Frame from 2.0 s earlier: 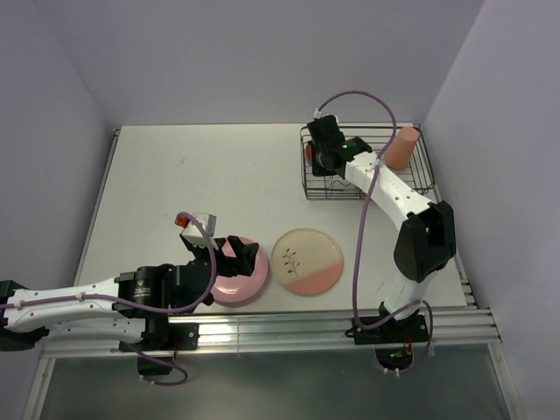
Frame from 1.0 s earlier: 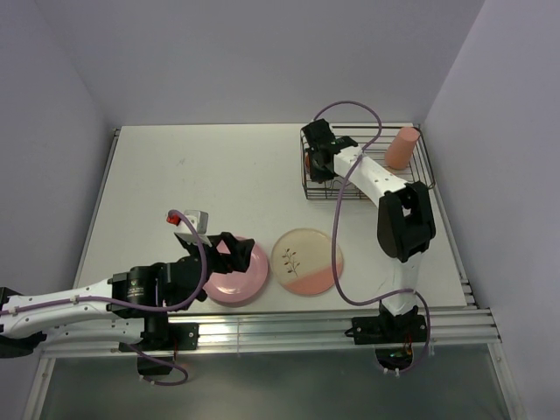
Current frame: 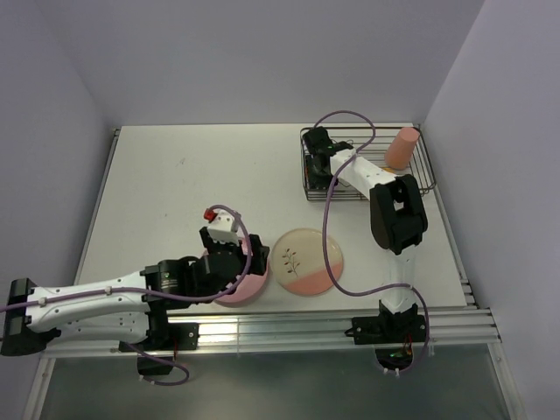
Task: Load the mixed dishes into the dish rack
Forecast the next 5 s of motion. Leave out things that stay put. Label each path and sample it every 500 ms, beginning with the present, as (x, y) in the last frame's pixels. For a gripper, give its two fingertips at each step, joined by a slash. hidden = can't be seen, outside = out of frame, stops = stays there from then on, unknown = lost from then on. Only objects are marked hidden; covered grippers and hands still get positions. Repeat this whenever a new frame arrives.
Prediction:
pink plate: (236, 271) (235, 272) (234, 272) (232, 273) (220, 279) (208, 285) (214, 276) (239, 240) (267, 207) (277, 199) (285, 195)
robot's left gripper: (236, 241)/(267, 246) (250, 243)/(280, 251) (255, 241)/(279, 245) (253, 267)/(273, 267) (240, 289)/(261, 288) (242, 283)/(244, 283) (257, 275)/(257, 275) (253, 229)/(253, 229) (284, 187)/(284, 187) (290, 178)/(290, 178) (283, 175)/(283, 175)
robot's right gripper: (317, 188)/(327, 187) (313, 187)/(332, 186) (317, 162)/(337, 163) (308, 221)/(328, 219) (330, 233)/(348, 230) (328, 239)/(345, 236) (318, 237)/(336, 234) (322, 241)/(339, 236) (310, 244)/(326, 235) (298, 238)/(317, 227) (297, 228)/(317, 217)

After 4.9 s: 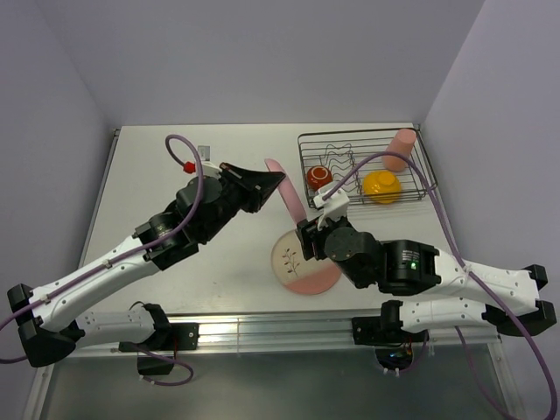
pink plate: (287, 194) (273, 197) (267, 193) (264, 186) (258, 184) (260, 185) (268, 186) (299, 171) (346, 141) (338, 129) (329, 126)
robot's left gripper: (282, 174)/(282, 174) (267, 184)/(267, 184) (235, 176)/(235, 176) (229, 178)/(229, 178) (219, 181)/(219, 181) (218, 181)/(218, 181) (221, 183)/(221, 183) (241, 202)/(209, 191) (241, 193)/(244, 173) (218, 207)/(247, 193) (213, 216)/(244, 207)
robot's right gripper: (297, 228)/(317, 217) (312, 220)/(329, 218) (298, 233)/(305, 239) (307, 225)/(300, 232) (305, 213)/(296, 220) (302, 200)/(293, 208) (282, 187)/(276, 193) (306, 188)/(304, 189) (340, 145)/(340, 148) (341, 120)/(342, 124) (333, 109)/(334, 114)

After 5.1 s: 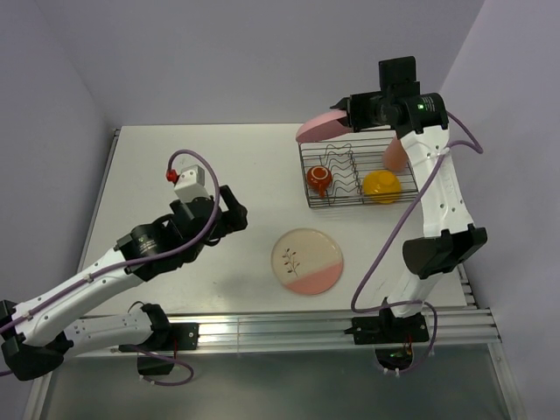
pink plate: (328, 126) (335, 130) (342, 133) (346, 126) (346, 133) (347, 138) (345, 142) (342, 146) stops
robot's left gripper: (213, 217)/(244, 209) (212, 224)/(244, 219) (212, 226)/(245, 223) (215, 226)/(248, 223) (213, 225)/(246, 222) (212, 224)/(245, 221) (214, 225)/(246, 223) (228, 234)/(258, 234) (252, 254)/(278, 256) (263, 267)/(287, 267) (269, 270)/(292, 269)
robot's right gripper: (333, 110)/(334, 115) (337, 119)/(337, 123) (342, 120)/(342, 123) (345, 113)/(345, 117) (344, 118)/(344, 122) (345, 124)/(346, 127) (343, 123)/(344, 132) (339, 112)/(342, 131) (342, 113)/(351, 137) (339, 235)/(356, 247) (341, 273)/(356, 283)

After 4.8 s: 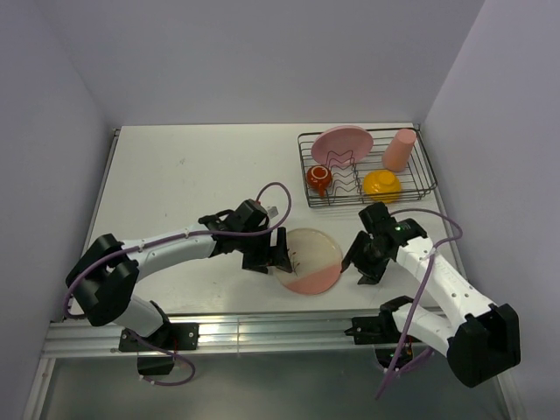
cream and pink plate with twig motif: (307, 262) (307, 262) (304, 259) (299, 256) (296, 255) (294, 256) (292, 256) (291, 256) (291, 255) (294, 249) (297, 251)
robot's left gripper: (268, 271)/(291, 270) (267, 271)/(290, 269) (263, 268)/(286, 265) (253, 274)/(276, 271) (251, 278)/(273, 274) (257, 281)/(276, 274) (256, 283)/(270, 272) (268, 279)/(277, 267) (273, 276)/(276, 265) (276, 270)/(277, 268) (277, 264)/(280, 262)
robot's right gripper: (342, 271)/(358, 282) (336, 269)/(348, 277) (332, 271)/(336, 274) (327, 267)/(327, 267) (324, 270)/(324, 270) (322, 273)/(322, 273) (318, 273)/(318, 273) (316, 273)/(316, 273) (316, 273)/(316, 273) (318, 269)/(318, 269) (299, 239)/(321, 243)

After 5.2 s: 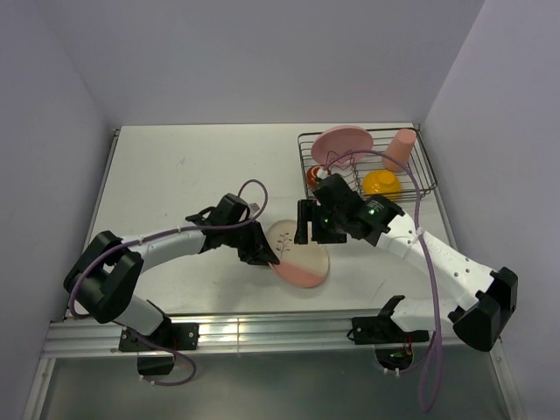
cream and pink plate with twig motif: (297, 254) (291, 262) (283, 257) (286, 252) (282, 250) (289, 228) (295, 205) (311, 187) (331, 178) (353, 172) (357, 175)
robot's left gripper: (275, 264)/(278, 262) (269, 268)/(272, 266) (268, 262)/(271, 259) (268, 258)/(271, 255) (267, 253)/(273, 246) (244, 240)/(261, 215) (216, 225)/(234, 201) (213, 230)/(232, 207) (216, 235)/(234, 213) stops
robot's right gripper: (296, 241)/(320, 240) (277, 270)/(298, 256) (266, 288)/(285, 269) (279, 267)/(288, 257) (279, 260)/(282, 257) (287, 259)/(290, 257) (281, 212)/(285, 212) (322, 170)/(325, 172) (347, 167)/(348, 171) (369, 165)/(369, 169) (371, 167)/(372, 170)

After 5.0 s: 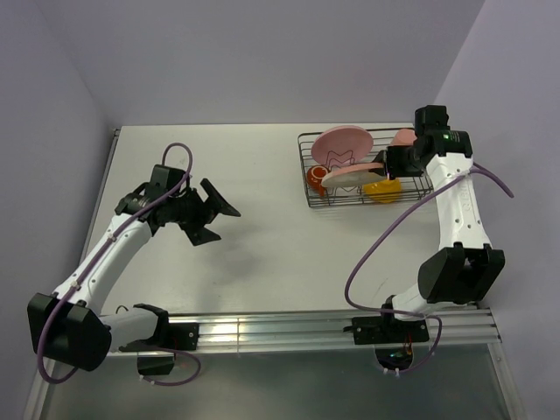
robot's left gripper: (220, 237)/(238, 215) (220, 237)/(239, 215) (220, 234)/(239, 212) (220, 234)/(239, 212) (220, 234)/(239, 212) (220, 234)/(238, 211) (219, 233)/(237, 211) (216, 235)/(235, 212) (217, 233)/(235, 210) (215, 229)/(234, 206) (212, 226)/(232, 204)
robot's right gripper: (371, 167)/(372, 170) (370, 167)/(370, 171) (370, 159)/(370, 162) (370, 161)/(370, 164) (370, 165)/(370, 168) (370, 167)/(370, 171) (368, 170)/(368, 174) (364, 172)/(364, 175) (365, 145)/(370, 168) (372, 123)/(383, 152) (346, 146)/(373, 165)

